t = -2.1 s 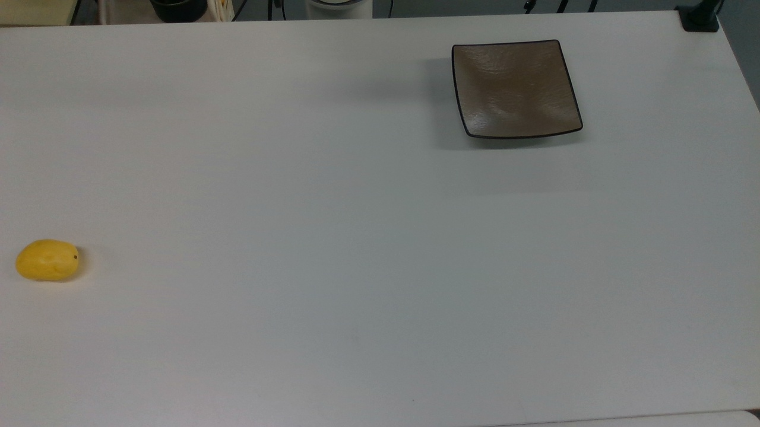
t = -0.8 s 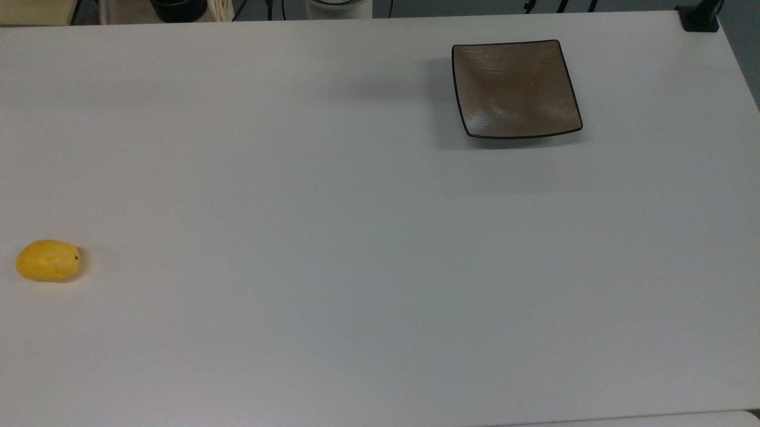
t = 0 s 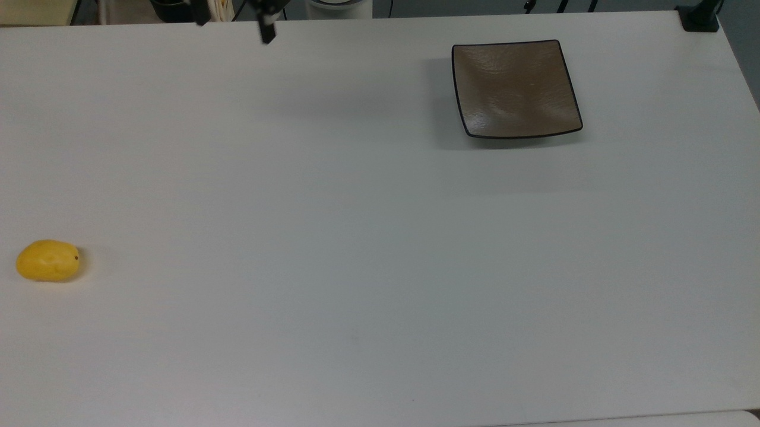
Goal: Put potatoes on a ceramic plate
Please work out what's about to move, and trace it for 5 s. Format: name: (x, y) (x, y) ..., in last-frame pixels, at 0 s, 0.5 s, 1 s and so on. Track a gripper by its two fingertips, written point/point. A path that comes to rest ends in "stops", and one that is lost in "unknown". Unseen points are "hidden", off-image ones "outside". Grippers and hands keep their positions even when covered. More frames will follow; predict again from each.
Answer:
yellow potato: (49, 261) (49, 261) (49, 261) (49, 261) (49, 261) (49, 261) (49, 261) (48, 259) (42, 259) (39, 244) (120, 180)
gripper: (203, 28)/(261, 45) (125, 83)/(158, 117) (60, 153)/(69, 194) (45, 203)/(42, 246) (39, 228)/(32, 268) (48, 232)/(43, 272) (49, 239)/(44, 279) (49, 248)/(46, 279) (47, 250)/(44, 279) (23, 241)/(24, 270) (98, 180)/(118, 206)

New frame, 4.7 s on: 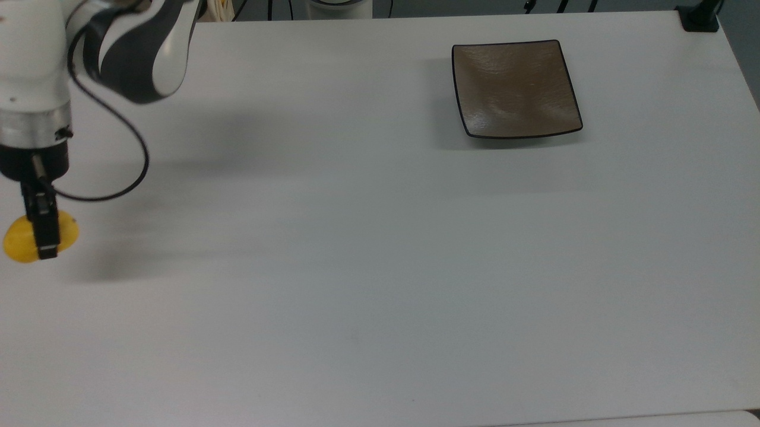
yellow potato: (40, 236) (160, 152) (280, 73) (388, 19) (461, 8) (506, 46) (521, 79) (519, 89) (515, 90) stops
gripper: (37, 229)/(43, 258) (136, 152)/(163, 175) (270, 68)/(314, 78) (377, 14)/(421, 11) (441, 12)/(480, 4) (489, 53)/(526, 47) (504, 88)/(538, 83) (503, 95)/(537, 90) (498, 90)/(547, 83) (438, 19)/(497, 23) outside

